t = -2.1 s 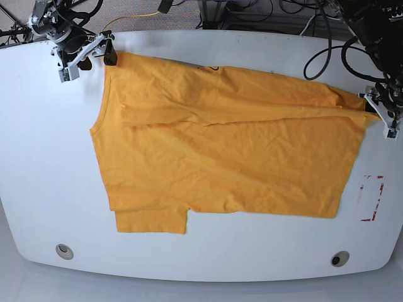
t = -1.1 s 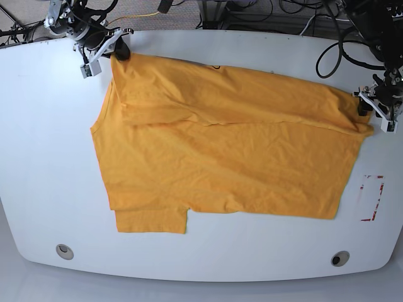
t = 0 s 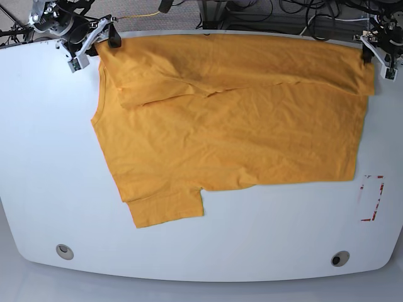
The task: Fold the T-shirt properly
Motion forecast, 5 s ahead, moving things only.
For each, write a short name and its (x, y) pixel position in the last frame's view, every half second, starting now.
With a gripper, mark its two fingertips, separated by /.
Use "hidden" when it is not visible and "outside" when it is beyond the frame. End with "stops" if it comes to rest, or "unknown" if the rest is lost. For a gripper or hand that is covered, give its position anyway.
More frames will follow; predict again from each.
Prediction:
orange T-shirt: (224, 117) (224, 117) (224, 117) (224, 117) (224, 117) (224, 117) (224, 117) (223, 117) (223, 117) (226, 114) (231, 106)
robot's left gripper: (385, 70)/(371, 67) (397, 83)/(380, 80) (396, 126)/(378, 124) (388, 161)/(371, 160) (380, 165)/(363, 163) (370, 167)/(354, 167) (378, 177)/(356, 182) (358, 179)/(340, 180) (344, 181)/(343, 181) (354, 183)/(353, 183) (368, 167)/(366, 167)
robot's right gripper: (117, 50)/(101, 55) (98, 80)/(76, 85) (97, 141)/(74, 147) (115, 177)/(94, 182) (127, 183)/(109, 184) (139, 184)/(123, 184) (136, 182)/(128, 182) (136, 182)/(129, 182) (132, 183)/(132, 183) (126, 188)/(125, 189) (106, 167)/(105, 167)

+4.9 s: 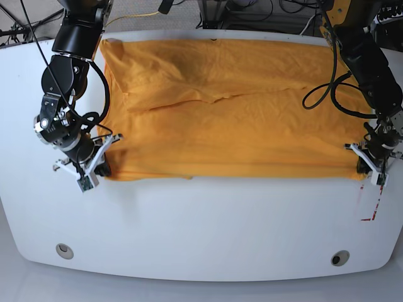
orange T-shirt: (230, 110) (234, 91) (234, 81) (234, 80) (234, 80) (235, 80) (236, 80) stops
robot's left gripper: (365, 177)/(364, 176) (373, 136)/(372, 135) (371, 100)/(370, 99) (387, 113)/(366, 107) (374, 117)/(352, 110) (358, 99)/(347, 96) (358, 100)/(346, 96) (358, 99)/(346, 96) (354, 100)/(344, 97) (355, 104)/(344, 100) (355, 105)/(344, 101)
robot's right gripper: (107, 175)/(106, 175) (110, 136)/(110, 136) (113, 102)/(109, 103) (111, 111)/(82, 119) (128, 139)/(107, 143) (142, 143)/(122, 146) (144, 140)/(142, 141) (131, 131)/(130, 131) (127, 89)/(126, 90) (114, 71)/(93, 77) (165, 84)/(151, 91)

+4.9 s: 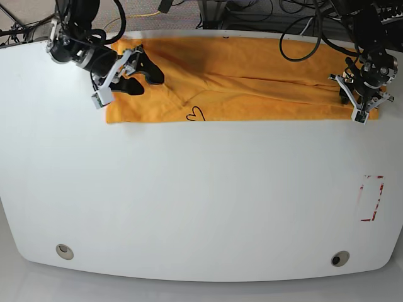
orange T-shirt: (241, 79) (233, 85) (226, 91) (225, 91) (226, 90) (210, 92) (193, 94) stops
robot's left gripper: (355, 104)/(344, 101) (356, 112)/(345, 108) (388, 91)/(366, 90) (369, 87)/(349, 88) (351, 90)/(348, 90) (316, 103)/(313, 101) (253, 116)/(250, 114) (231, 116)/(226, 111) (219, 119)/(207, 100) (277, 115)/(264, 98) (287, 94)/(274, 79)
robot's right gripper: (155, 86)/(137, 95) (170, 90)/(157, 94) (150, 98)/(136, 103) (149, 97)/(135, 102) (149, 97)/(135, 102) (150, 97)/(136, 101) (150, 95)/(136, 100) (153, 98)/(138, 103) (157, 104)/(143, 108) (156, 118)/(131, 128) (102, 113)/(81, 110)

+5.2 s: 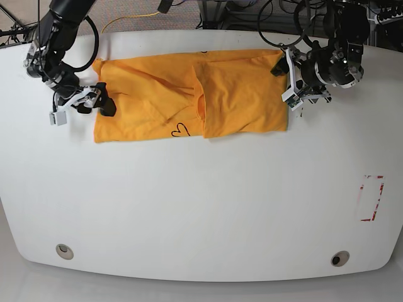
orange T-shirt: (192, 94) (193, 95) (188, 99) (193, 112) (212, 115) (215, 113) (226, 112) (235, 111) (238, 112) (238, 112) (243, 108)
robot's left gripper: (287, 94)/(273, 80) (287, 92)/(273, 79) (278, 94)/(264, 81) (260, 105)/(245, 93) (253, 103)/(239, 90) (257, 103)/(246, 93) (323, 104)/(317, 102) (367, 94)/(360, 93) (345, 94)/(339, 92) (314, 97)/(308, 94) (344, 116)/(337, 113)
robot's right gripper: (107, 115)/(86, 112) (140, 108)/(128, 107) (119, 113)/(118, 113) (152, 122)/(151, 123) (212, 129)/(211, 130) (244, 121)/(223, 133) (264, 113)/(244, 131) (309, 103)/(293, 126) (259, 116)/(241, 135) (233, 105)/(214, 123) (268, 62)/(252, 83)

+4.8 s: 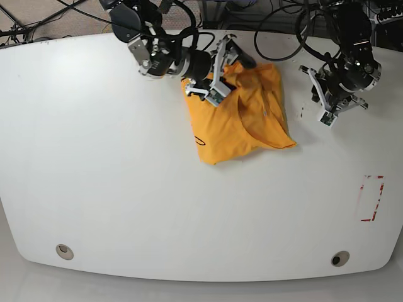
orange T-shirt: (238, 112) (251, 103) (249, 103) (247, 105) (261, 109) (263, 109) (265, 109) (265, 109) (262, 110) stops
robot's left gripper: (321, 110)/(315, 106) (359, 127)/(352, 124) (299, 115)/(292, 111) (291, 124)/(285, 120) (297, 167)/(292, 162) (339, 141)/(321, 131) (337, 120)/(317, 116) (314, 120)/(295, 115) (294, 130)/(289, 128) (304, 143)/(302, 142) (317, 170)/(315, 169)
robot's right gripper: (251, 71)/(233, 90) (270, 80)/(253, 105) (215, 141)/(209, 145) (204, 127)/(198, 131) (228, 91)/(223, 95) (233, 99)/(228, 104) stops

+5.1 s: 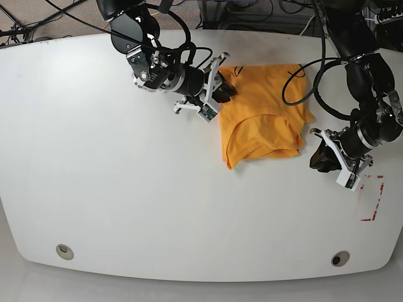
orange T-shirt: (263, 112) (263, 112) (263, 112) (263, 112) (263, 112) (262, 112) (289, 113) (361, 114) (396, 111) (401, 109) (401, 109)
robot's left gripper: (320, 175)/(315, 172) (325, 137)/(306, 127) (286, 114)/(272, 103) (249, 139)/(228, 131) (257, 133)/(234, 128) (275, 134)/(252, 130) (272, 128)/(251, 124) (351, 128)/(331, 124) outside/(397, 122) (384, 157)/(364, 152) (324, 129)/(302, 125)
robot's right gripper: (234, 96)/(229, 101) (235, 103)/(223, 114) (236, 128)/(223, 139) (172, 152)/(159, 155) (150, 151)/(138, 153) (151, 146)/(139, 148) (152, 146)/(140, 148) (152, 144)/(140, 146) (153, 142)/(141, 145) (142, 143)/(128, 146) (124, 112)/(109, 115)

